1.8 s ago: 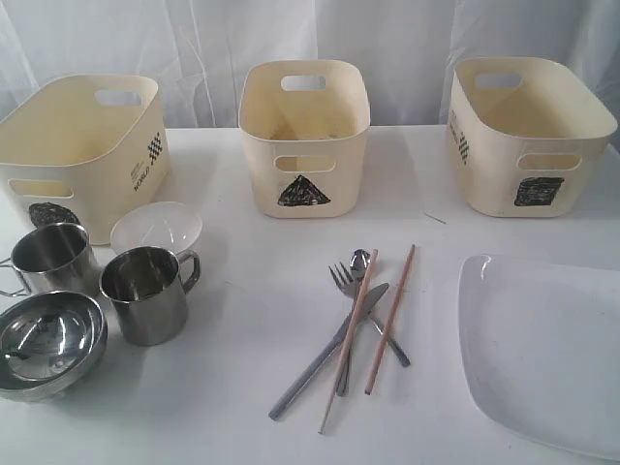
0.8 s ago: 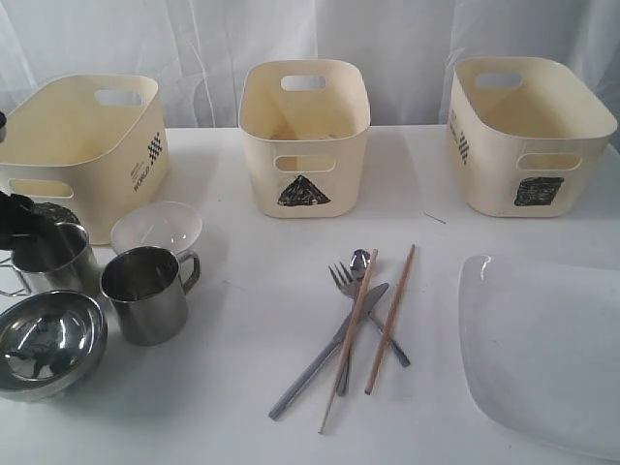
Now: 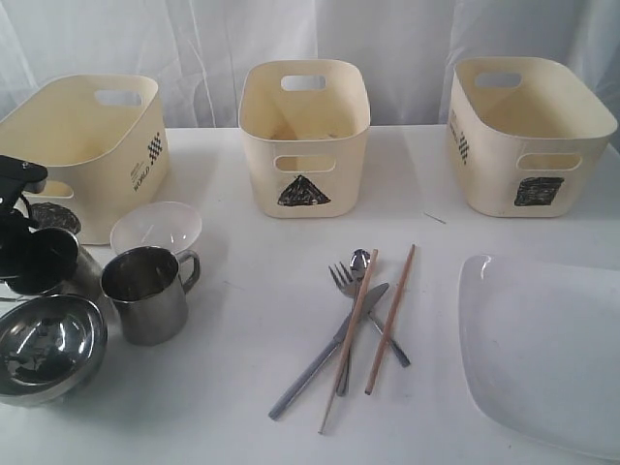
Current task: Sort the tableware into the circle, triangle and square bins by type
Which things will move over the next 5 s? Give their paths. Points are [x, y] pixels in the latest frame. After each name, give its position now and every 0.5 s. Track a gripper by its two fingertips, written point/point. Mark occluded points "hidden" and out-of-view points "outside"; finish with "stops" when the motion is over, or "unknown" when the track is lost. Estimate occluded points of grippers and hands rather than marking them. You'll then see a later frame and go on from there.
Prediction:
steel mug with wire handle: [54, 267] [46, 226] [2, 107] [41, 34] [74, 129] [97, 141] [107, 145] [107, 145] [107, 145] [109, 145] [112, 144]
steel bowl: [46, 349] [46, 349] [46, 349] [46, 349] [46, 349] [46, 349] [46, 349] [31, 313] hidden [79, 163] [81, 171]
robot's left gripper: [57, 204]/[74, 207] [41, 150]/[53, 153] outside outside [50, 10]/[91, 18] outside/[38, 32] [3, 203]/[43, 221] [47, 262]/[69, 273] outside outside outside

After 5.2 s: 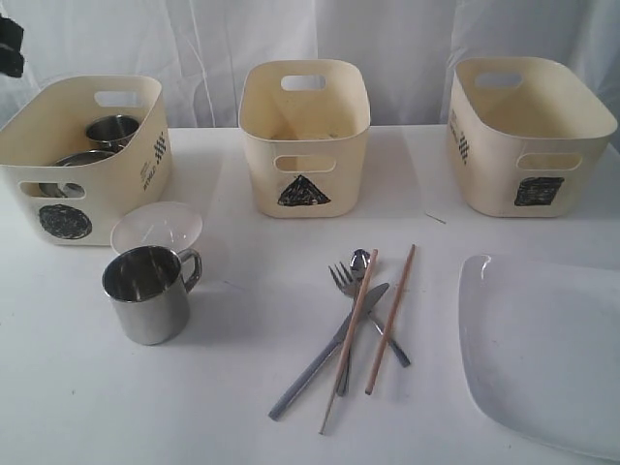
steel mug with flat handle: [150, 294] [150, 294] [152, 291] [125, 273] [74, 130] [49, 63] [76, 152] [77, 158] stops
small white bowl: [157, 235] [157, 235] [161, 233] [161, 233] [161, 233] [161, 233] [161, 233] [161, 233] [167, 239] [128, 147] [86, 47]
robot's left gripper: outside [14, 169]/[69, 161] [94, 254]/[137, 244] [109, 223]/[118, 222] outside [56, 13]/[71, 16] outside [81, 182]/[142, 156] [146, 222]/[182, 207] [159, 208]/[168, 205] outside

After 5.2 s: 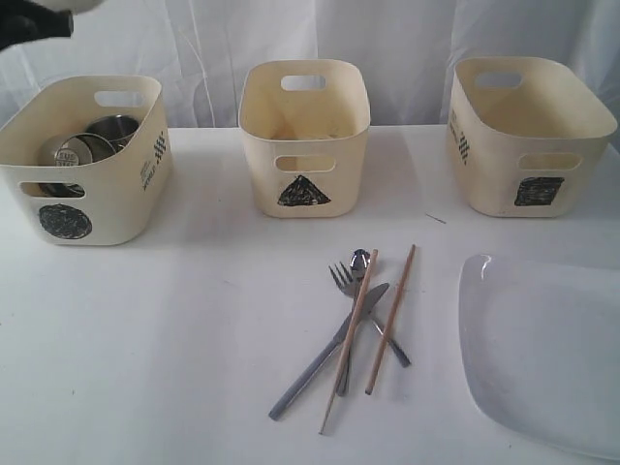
small white bowl: [66, 1] [101, 80] [115, 111] [117, 117] stops

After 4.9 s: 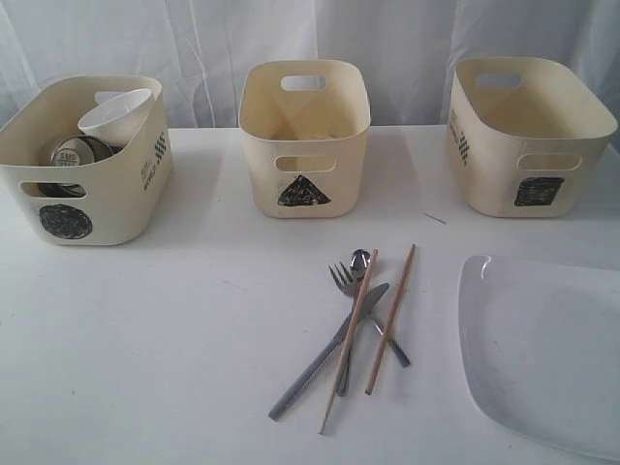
wooden chopstick: [349, 341] [349, 341] [349, 341] [349, 341] [349, 341] [349, 341] [349, 341] [348, 342] [346, 343] [342, 342] [336, 335]
wooden chopstick: [390, 320] [390, 320] [390, 320] [390, 320] [390, 320] [390, 320] [390, 320] [390, 320] [404, 323] [446, 334] [462, 338]
robot's right gripper: outside outside outside [421, 281]/[421, 281] [363, 272]/[363, 272] [335, 271]/[357, 274] [343, 239]/[383, 244] [350, 278]/[381, 281] [358, 277]/[371, 278] [366, 283]/[366, 283] [339, 283]/[358, 285]

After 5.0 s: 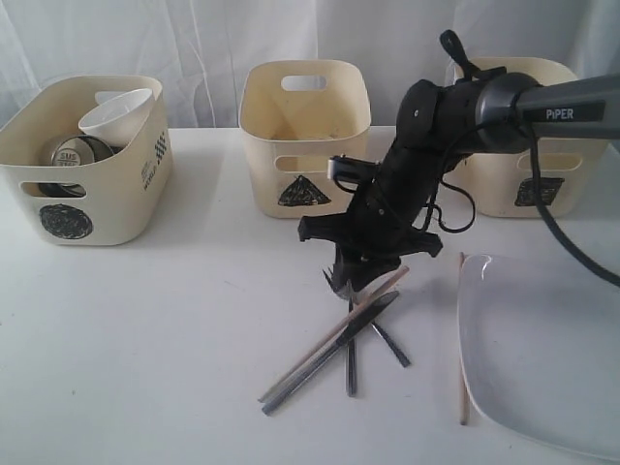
wooden chopstick: [335, 334] [335, 334] [335, 334] [341, 339] [337, 330] [329, 295] [336, 252] [326, 143] [307, 113] [293, 82] [305, 91]
steel table knife: [331, 352] [331, 352] [331, 352] [337, 351] [339, 336] [333, 300] [340, 255] [325, 143] [306, 112] [291, 80] [299, 131]
robot's right gripper: [335, 284]/[354, 286] [290, 361]/[305, 332] [308, 370]/[303, 330] [331, 382]/[322, 342] [323, 356]/[320, 346] [321, 327]/[318, 317] [315, 257]/[313, 247] [308, 154]/[307, 144] [294, 96]/[294, 86] [267, 81]/[270, 73] [274, 85]/[283, 68]

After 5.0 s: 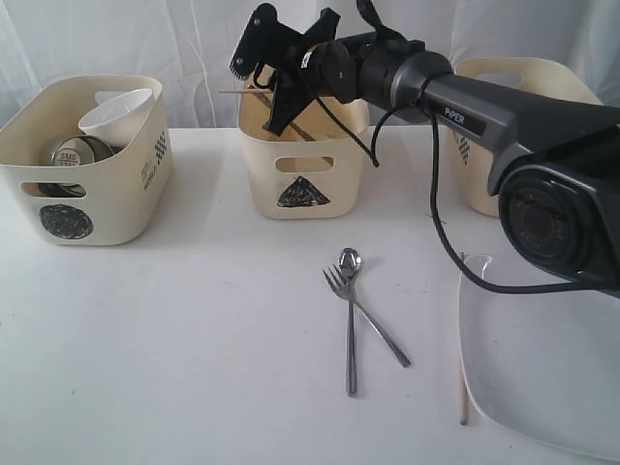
wooden chopstick: [305, 91] [311, 76] [310, 66] hidden hidden hidden hidden hidden hidden hidden hidden
steel fork: [366, 315] [366, 315] [366, 315] [366, 315] [366, 315] [366, 315] [366, 315] [352, 278] [329, 179] [344, 80] [325, 70]
steel spoon: [351, 320] [351, 320] [351, 320] [351, 320] [351, 320] [351, 320] [352, 319] [344, 278] [327, 172] [342, 75] [325, 66]
robot's right gripper: [274, 85]/[283, 68] [274, 90]/[287, 68] [280, 100]/[295, 75] [354, 137]/[355, 137] [352, 285]/[352, 285] [333, 354]/[360, 343] [332, 308]/[361, 299] [347, 307]/[351, 306] [303, 154]/[306, 155] [336, 75]/[338, 77] [324, 52]/[326, 53]

